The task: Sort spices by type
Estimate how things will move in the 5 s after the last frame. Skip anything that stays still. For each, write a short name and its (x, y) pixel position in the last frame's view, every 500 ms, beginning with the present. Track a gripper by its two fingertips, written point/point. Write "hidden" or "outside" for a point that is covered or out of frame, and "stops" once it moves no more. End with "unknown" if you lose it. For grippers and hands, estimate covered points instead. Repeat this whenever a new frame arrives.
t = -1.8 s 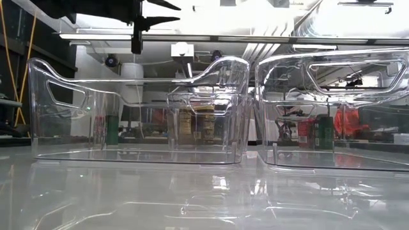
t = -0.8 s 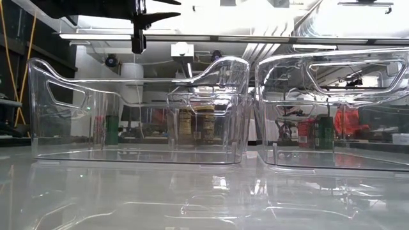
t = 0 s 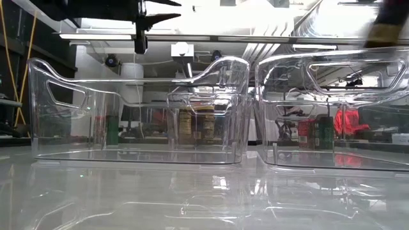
spice jar with yellow lid: (382, 37) (254, 67) (222, 109) (213, 117) (199, 129) (208, 136) stops
robot's left gripper: (181, 12)/(181, 5) outside outside outside (139, 5)/(139, 5) (141, 13)/(141, 13) (140, 32)/(141, 25) (138, 37)/(141, 22) stops
robot's right gripper: outside/(402, 6) (241, 50)/(253, 57) (227, 93)/(239, 98) (229, 95)/(240, 99) (219, 91)/(230, 96) (204, 87)/(218, 98) (188, 105)/(206, 116) (187, 105)/(205, 115) (187, 105)/(205, 115) (182, 102)/(208, 117) (171, 92)/(198, 112)

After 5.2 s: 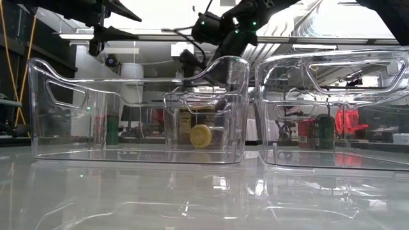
spice jar with yellow lid: (207, 136) (207, 136) (209, 136) (210, 135) (211, 135) (212, 137) (208, 137) (200, 136) (197, 136) (195, 136) (207, 112)
clear plastic bin: (204, 121) (204, 121) (211, 120) (214, 119) (216, 120) (215, 121) stops
robot's left gripper: (138, 37)/(141, 23) (138, 38)/(141, 23) (135, 42)/(139, 27) (135, 43)/(138, 29) (131, 50)/(135, 35) stops
robot's right gripper: (180, 100)/(209, 118) (191, 114)/(222, 127) (195, 121)/(227, 132) (195, 126)/(225, 137) (204, 131)/(230, 139) (215, 134)/(224, 136) (213, 133)/(215, 134) (197, 126)/(211, 132) (186, 124)/(206, 134) (180, 139)/(200, 149) (190, 121)/(203, 127)

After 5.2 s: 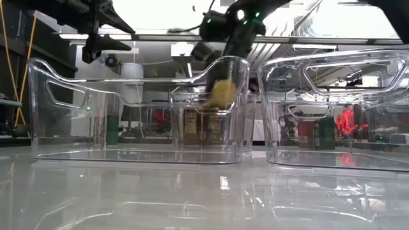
spice jar with yellow lid: (217, 96) (246, 55) (274, 66) (243, 55) (203, 18) (184, 1) (180, 0) (168, 1) hidden hidden hidden
robot's left gripper: (131, 48)/(135, 34) (173, 29)/(170, 19) (201, 38)/(201, 37) (179, 48)/(177, 45) (160, 13)/outside outside outside outside outside outside outside
robot's right gripper: (207, 99)/(220, 106) (238, 54)/(245, 67) (269, 66)/(274, 77) (242, 57)/(247, 70) (186, 13)/(188, 29) outside outside outside outside outside outside

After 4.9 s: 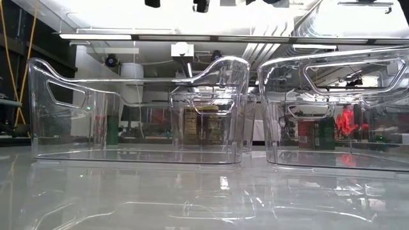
spice jar with yellow lid: hidden hidden hidden hidden (231, 66) (231, 85) (229, 111) (230, 125) (226, 126) stops
robot's left gripper: outside outside outside (145, 18)/outside (150, 32)/(157, 8) (149, 32)/(156, 7) (149, 31)/(156, 7) (149, 31)/(156, 7) (149, 33)/(156, 9) (144, 43)/(151, 19) (133, 49)/(145, 28)
robot's right gripper: outside outside outside (222, 23)/(230, 37) (226, 66)/(237, 76) (226, 77)/(234, 80) (231, 101)/(237, 102) (226, 110)/(239, 111) (222, 104)/(236, 106) (222, 74)/(226, 78) (225, 113)/(225, 113)

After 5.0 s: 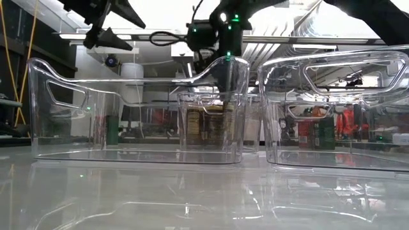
red smoked paprika tin: hidden hidden hidden hidden hidden hidden hidden (10, 125) (23, 125) (36, 125) (36, 125)
robot's left gripper: (133, 49)/(145, 28) (132, 49)/(144, 29) (131, 50)/(143, 32) (88, 65)/(98, 35) outside outside outside (14, 99)/(14, 99) (41, 55)/(38, 51) (57, 92)/(25, 77) (65, 103)/(27, 93)
robot's right gripper: (225, 113)/(225, 113) (226, 117)/(226, 117) (223, 93)/(223, 93) (222, 80)/(222, 80) (221, 79)/(221, 79) (220, 79)/(220, 79) (218, 78)/(218, 78) (217, 78)/(217, 78) (215, 75)/(215, 75) (226, 65)/(226, 65) (238, 39)/(238, 39)

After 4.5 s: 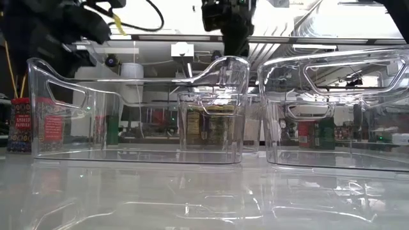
red smoked paprika tin: (36, 125) (36, 125) (36, 125) (37, 125) (38, 125) (37, 121) (55, 82) (104, 42) (134, 65) (123, 89) (112, 114)
robot's left gripper: (57, 92)/(25, 77) (65, 103)/(27, 93) (62, 110)/(27, 103) (69, 108)/(36, 106) (62, 108)/(35, 105) (56, 121)/(28, 121) (49, 84)/(35, 81) (127, 32)/(108, 32) (133, 43)/(108, 47) (113, 67)/(89, 70) (119, 98)/(89, 102)
robot's right gripper: (226, 65)/(226, 65) (238, 39)/(238, 39) (251, 16)/(251, 16) (256, 12)/(256, 12) (256, 12)/(256, 12) (256, 12)/(256, 12) (256, 12)/(256, 12) (254, 12)/(254, 12) (254, 11)/(254, 11) (252, 6)/(252, 6) outside

